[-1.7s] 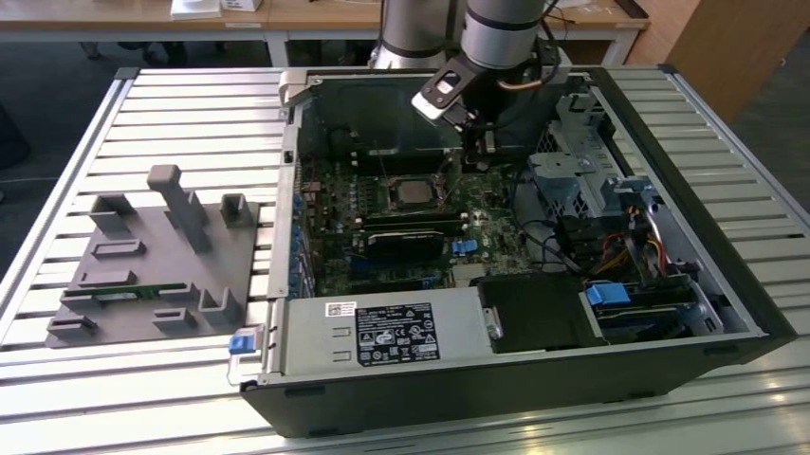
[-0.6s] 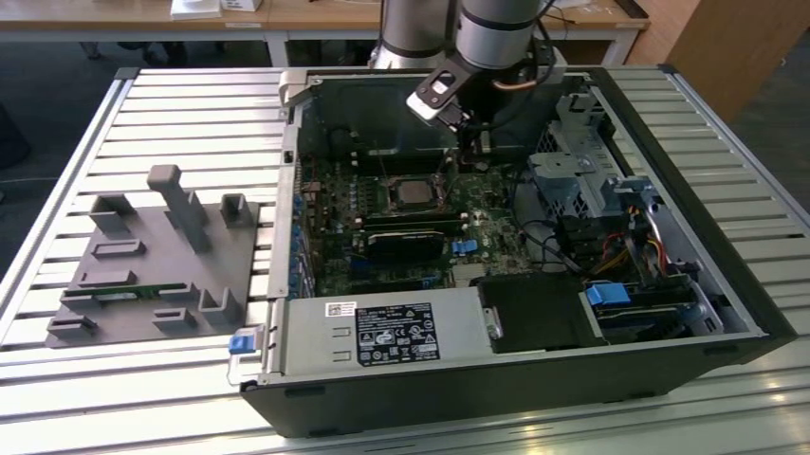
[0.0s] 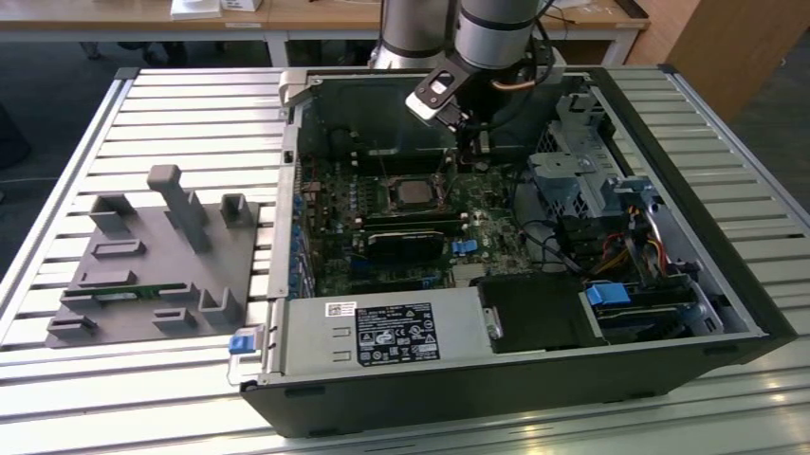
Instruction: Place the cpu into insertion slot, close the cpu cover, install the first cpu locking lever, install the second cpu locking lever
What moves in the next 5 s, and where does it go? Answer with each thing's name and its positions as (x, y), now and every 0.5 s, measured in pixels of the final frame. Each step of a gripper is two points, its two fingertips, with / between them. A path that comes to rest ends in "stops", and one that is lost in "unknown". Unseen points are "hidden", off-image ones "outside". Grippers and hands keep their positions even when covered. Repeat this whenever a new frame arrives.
metal CPU socket cover: (447, 178) (447, 178) (446, 178) (446, 178) (445, 178) (444, 177) (443, 177) (443, 177) (441, 177) (436, 179) (429, 182)

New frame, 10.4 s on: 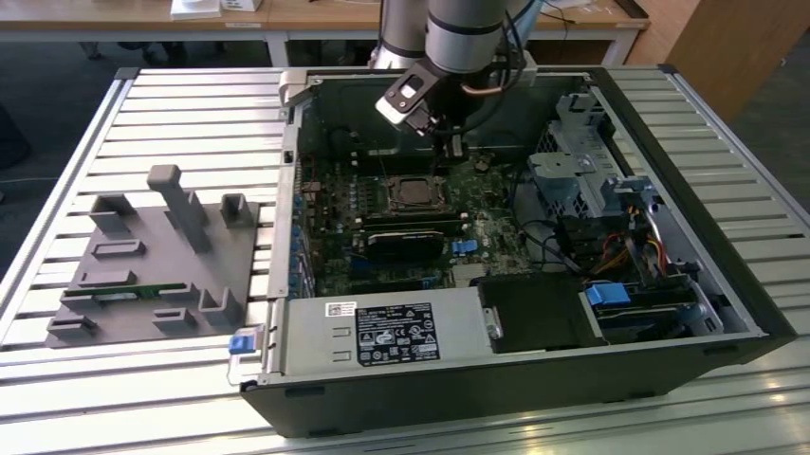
gripper: (439, 180)/(439, 179) (438, 180)/(438, 180) (437, 180)/(437, 180) (435, 181)/(435, 181) (432, 182)/(432, 182) (427, 184)/(427, 183) (423, 184)/(423, 184) (420, 185)/(420, 184) stops

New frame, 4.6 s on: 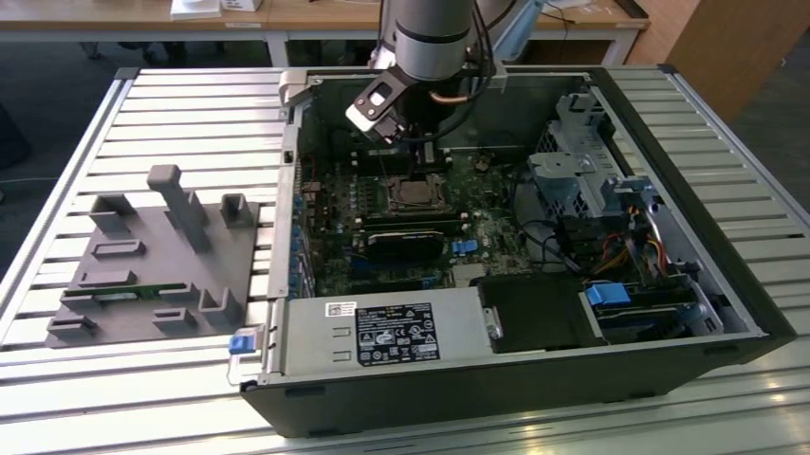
gripper: (417, 185)/(417, 185) (416, 185)/(416, 185) (415, 185)/(415, 185) (414, 185)/(414, 184) (414, 183)/(414, 183) (414, 182)/(414, 182) (414, 182)/(414, 182) (414, 181)/(414, 180) (415, 176)/(415, 176) (415, 171)/(415, 170) (416, 168)/(416, 168)

